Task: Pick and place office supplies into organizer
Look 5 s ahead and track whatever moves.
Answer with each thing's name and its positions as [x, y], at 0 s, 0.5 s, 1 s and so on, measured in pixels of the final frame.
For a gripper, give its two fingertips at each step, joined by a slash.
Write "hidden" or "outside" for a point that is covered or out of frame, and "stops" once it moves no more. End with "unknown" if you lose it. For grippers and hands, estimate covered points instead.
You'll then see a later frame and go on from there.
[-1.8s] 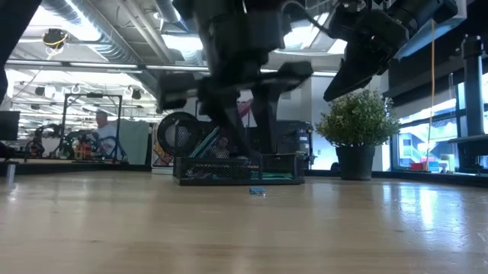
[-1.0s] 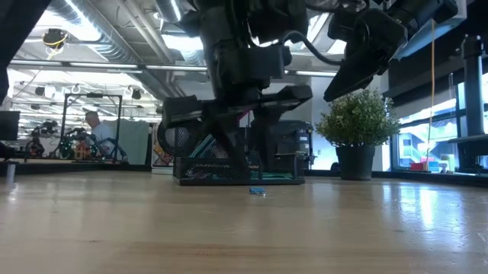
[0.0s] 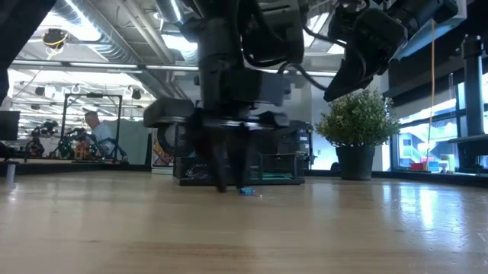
small blue binder clip: [249, 192] [249, 192] [249, 192] [249, 192] [249, 192] [249, 176] [249, 151] hidden hidden hidden hidden
robot's left gripper: [235, 192]/[218, 195] [224, 196]/[208, 198] [238, 195]/[221, 198] [251, 193]/[235, 196] [249, 194]/[238, 195] [247, 187]/[240, 188] [235, 132]/[234, 132] [213, 146]/[214, 147] [211, 144]/[211, 146] [227, 54]/[228, 49] [174, 15]/[173, 7]
robot's right gripper: [326, 95]/[325, 99] [326, 96]/[325, 99] [326, 96]/[325, 99] [326, 95]/[325, 99] [326, 95]/[325, 99] [326, 95]/[325, 99] [326, 96]/[325, 99] [326, 95]/[325, 99] [326, 95]/[325, 99] [319, 89]/[319, 93] [340, 33]/[339, 39]

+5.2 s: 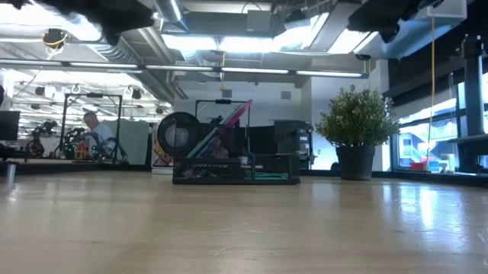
robot's left gripper: [157, 22]/[156, 14] [129, 27]/[127, 19] [128, 61]/[127, 54] [132, 73]/[131, 67] [133, 80]/[133, 75] stops
robot's right gripper: [348, 24]/[346, 31] outside/[367, 5] outside/[367, 4] outside [353, 9]/[351, 16] [368, 44]/[368, 49] [380, 57]/[381, 61] [373, 74]/[374, 78] [372, 80]/[373, 84] stops

